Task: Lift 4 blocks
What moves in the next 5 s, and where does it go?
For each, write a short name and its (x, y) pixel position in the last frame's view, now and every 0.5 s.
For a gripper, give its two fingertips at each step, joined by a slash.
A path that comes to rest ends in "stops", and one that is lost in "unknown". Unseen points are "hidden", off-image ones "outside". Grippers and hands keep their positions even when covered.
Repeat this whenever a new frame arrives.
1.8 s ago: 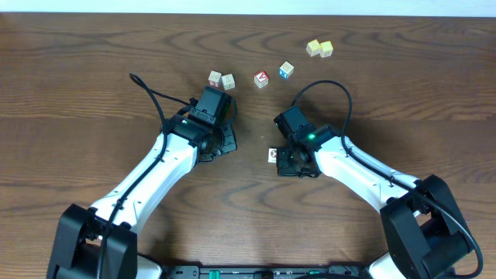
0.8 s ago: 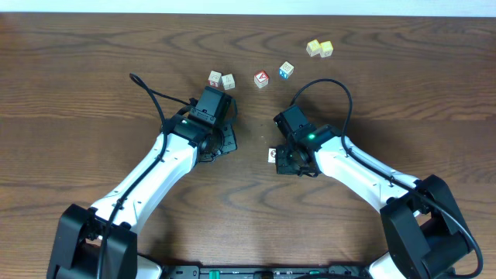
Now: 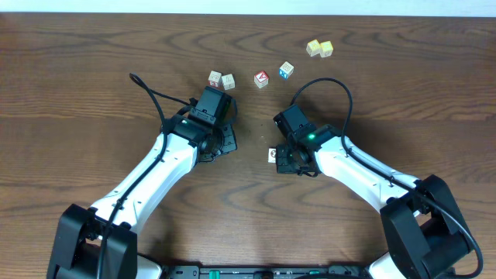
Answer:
robot's left gripper: (221, 143)/(222, 143) (221, 143)/(222, 143) (221, 144)/(222, 144) (221, 144)/(222, 144) (221, 144)/(222, 144) (221, 144)/(222, 144) (221, 144)/(222, 144) (225, 149)/(226, 148) (215, 145)/(216, 145) (211, 131)/(212, 130) (229, 141)/(230, 141)
robot's right gripper: (289, 164)/(289, 164) (290, 166)/(290, 166) (318, 155)/(318, 155) (324, 162)/(324, 162) (319, 160)/(319, 160) (318, 159)/(318, 159) (317, 158)/(317, 158) (334, 158)/(334, 158) (357, 161)/(357, 161) (346, 151)/(346, 151) (341, 148)/(341, 148)

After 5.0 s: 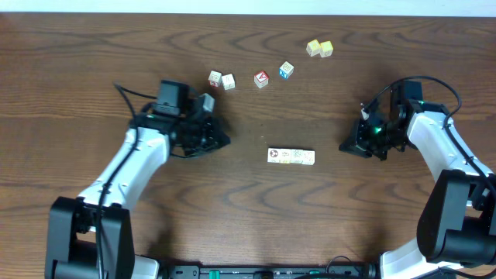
robot's left gripper: (229, 141)/(230, 141) (248, 139)/(249, 139) (253, 154)/(254, 153) (254, 153)/(255, 152) (260, 153)/(262, 153) stops
robot's right gripper: (341, 148)/(341, 148) (339, 158)/(339, 158) (335, 161)/(335, 161) (334, 162)/(334, 162) (327, 158)/(327, 158) (326, 157)/(326, 157) (326, 158)/(326, 158) (322, 156)/(322, 156) (321, 161)/(321, 161) (317, 157)/(317, 157) (315, 157)/(315, 157)

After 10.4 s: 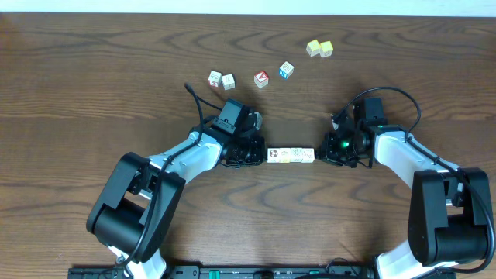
white block with yellow side: (285, 155) (285, 155) (285, 156) (285, 155) (286, 154) (286, 153) (287, 153) (288, 153) (289, 150) (290, 148) (290, 146)
white picture block: (297, 155) (297, 155) (297, 156) (298, 156) (298, 155) (298, 154) (298, 153) (300, 151) (301, 150) (302, 147) (303, 145)
white picture block: (308, 155) (308, 155) (309, 156) (309, 156) (310, 155) (310, 154) (311, 153) (312, 150) (312, 150) (315, 147) (316, 145)
robot's left gripper: (266, 158)/(267, 158) (266, 158)/(267, 158) (267, 158)/(268, 158) (267, 158)/(268, 157) (268, 155)/(269, 155) (268, 154)/(269, 154) (268, 152)/(269, 152) (269, 153)/(270, 153) (271, 148)/(272, 148) stops
robot's right gripper: (314, 155)/(314, 155) (314, 155)/(314, 155) (315, 156)/(315, 156) (314, 155)/(314, 155) (315, 154)/(315, 154) (315, 153)/(315, 153) (316, 150)/(316, 150) (318, 148)/(318, 148) (317, 148)/(317, 148) (321, 142)/(321, 142) (321, 142)/(321, 142)

